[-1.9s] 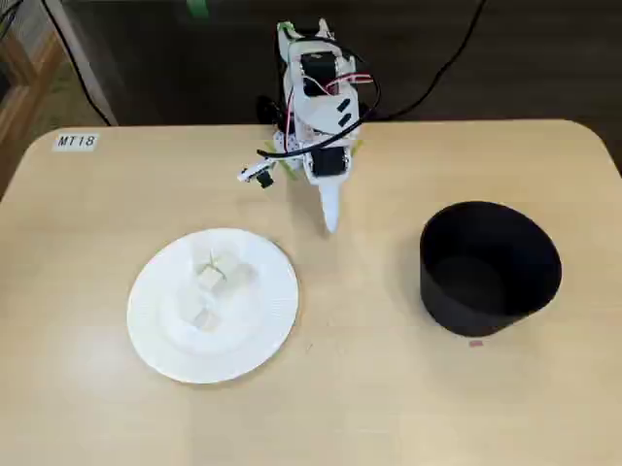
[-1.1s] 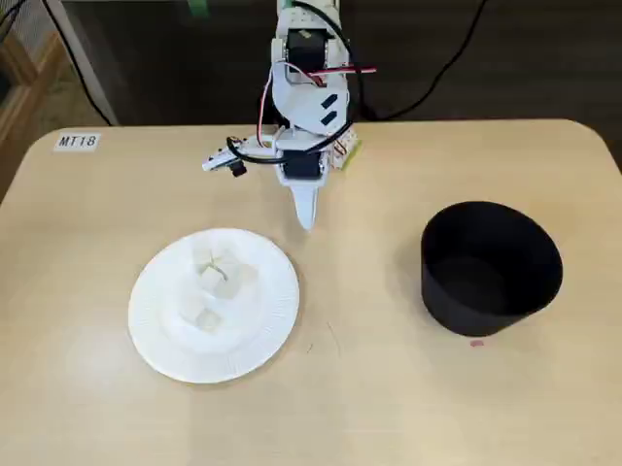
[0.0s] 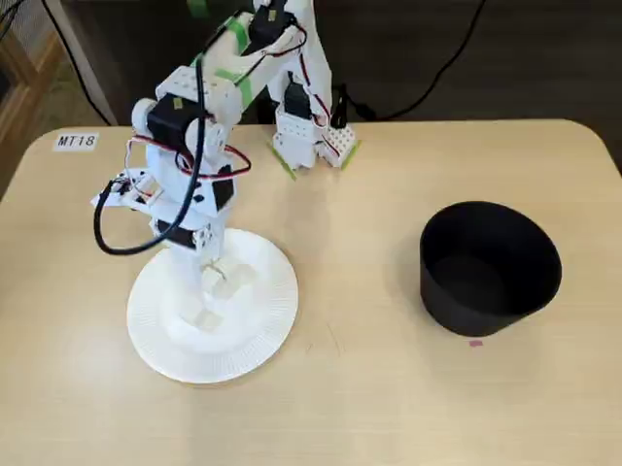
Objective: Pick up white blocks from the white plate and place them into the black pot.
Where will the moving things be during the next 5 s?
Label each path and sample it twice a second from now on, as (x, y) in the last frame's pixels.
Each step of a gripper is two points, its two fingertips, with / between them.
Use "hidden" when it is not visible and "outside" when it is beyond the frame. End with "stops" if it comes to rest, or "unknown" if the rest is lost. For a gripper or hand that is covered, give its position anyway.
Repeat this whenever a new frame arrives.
white block: (197, 312) (197, 312) (197, 312) (194, 312) (326, 279) (435, 256) (469, 256) (477, 254) (470, 304) (466, 299) (466, 299)
white robot gripper: (192, 289)/(211, 262) (175, 317)/(204, 283) (182, 328)/(205, 295) (185, 327)/(202, 302) (326, 293)/(329, 278) (443, 272)/(434, 260) (482, 271)/(466, 260) (492, 271)/(473, 259) (487, 271)/(463, 251) (388, 233)/(387, 227) (248, 213)/(259, 207)

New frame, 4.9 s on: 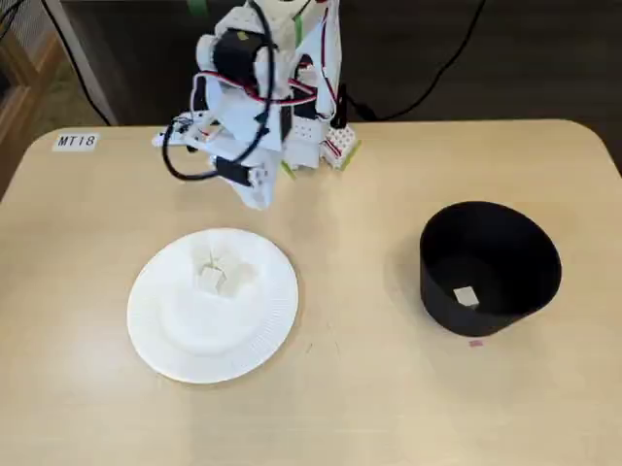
white block: (202, 259) (202, 259) (202, 259) (202, 259) (192, 274) (200, 281) (282, 262) (403, 236) (477, 221) (481, 238) (492, 295)
white robot gripper: (259, 209)/(265, 205) (204, 230)/(231, 217) (188, 250)/(224, 236) (183, 268)/(222, 254) (176, 282)/(210, 270) (183, 289)/(217, 277) (275, 272)/(294, 262) (415, 243)/(405, 238) (498, 228)/(470, 225) (504, 234)/(468, 228) (490, 246)/(442, 238)

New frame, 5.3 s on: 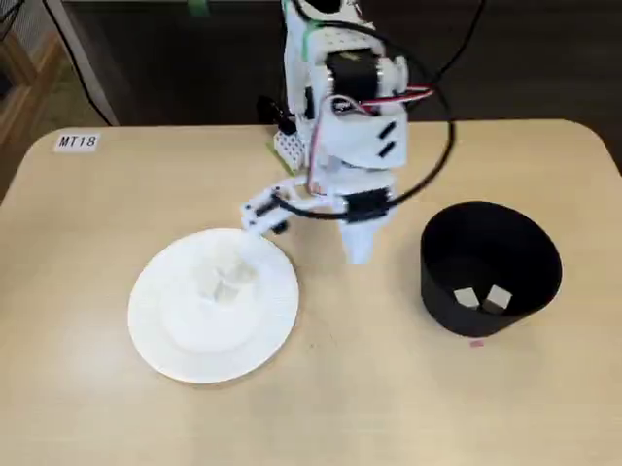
white block: (209, 286) (209, 286) (209, 286) (209, 286) (209, 286) (209, 286) (209, 287) (208, 287) (208, 288) (228, 283) (334, 254)
white robot gripper: (359, 263)/(356, 254) (224, 254)/(234, 248) (197, 278)/(208, 251) (207, 294)/(216, 264) (217, 293)/(224, 266) (214, 300)/(224, 275) (211, 306)/(224, 282) (210, 304)/(221, 282) (208, 303)/(218, 282) (228, 296)/(236, 278) (340, 269)/(337, 253)

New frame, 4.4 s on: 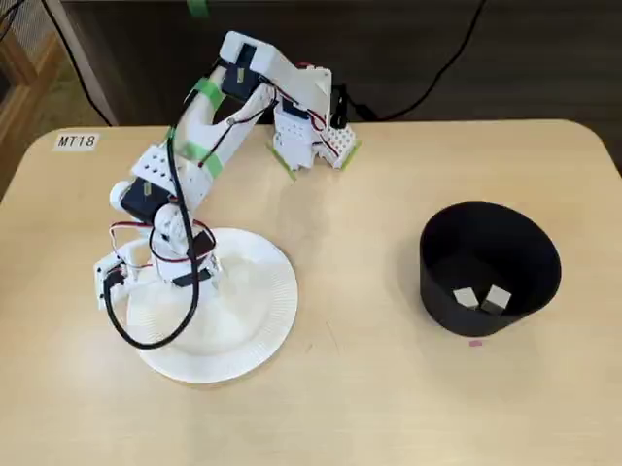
white block: (466, 299) (466, 299) (466, 299) (467, 301) (469, 310) stops
white block: (207, 288) (313, 260) (419, 231) (497, 221) (466, 280) (461, 293) stops
white block: (231, 262) (231, 262) (231, 262) (231, 262) (231, 262) (231, 262) (231, 262) (231, 262) (231, 262) (231, 262) (201, 304)
white robot gripper: (206, 302)/(216, 282) (318, 275)/(317, 258) (430, 247)/(418, 234) (517, 229)/(497, 217) (508, 245)/(490, 230) (329, 234)/(334, 227) (230, 246)/(258, 222) (200, 263)/(245, 222) (204, 271)/(247, 238) (217, 276)/(248, 256) (186, 316)/(218, 294)

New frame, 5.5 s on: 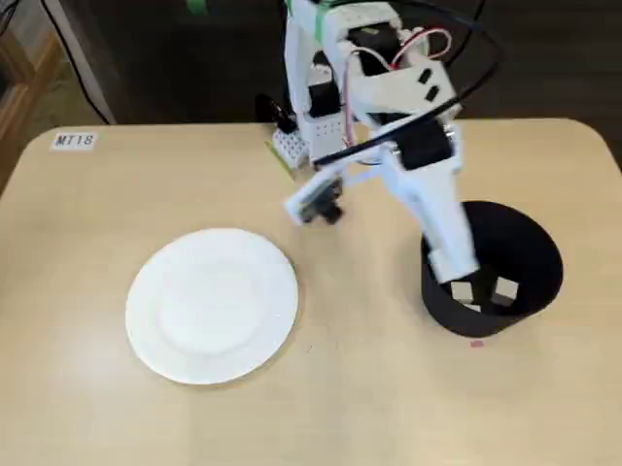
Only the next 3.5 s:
white block: (469, 312) (469, 312) (469, 312) (458, 306) stops
white block: (502, 291) (502, 291) (502, 291) (482, 263) stops
white block: (450, 265) (481, 279) (512, 292) (485, 284) stops
white robot gripper: (467, 273)/(442, 266) (508, 247)/(472, 253) (549, 221)/(502, 240) (441, 202)/(438, 199) (315, 166)/(315, 163) (318, 228)/(318, 224) (316, 239)/(316, 235) (317, 239)/(317, 235)

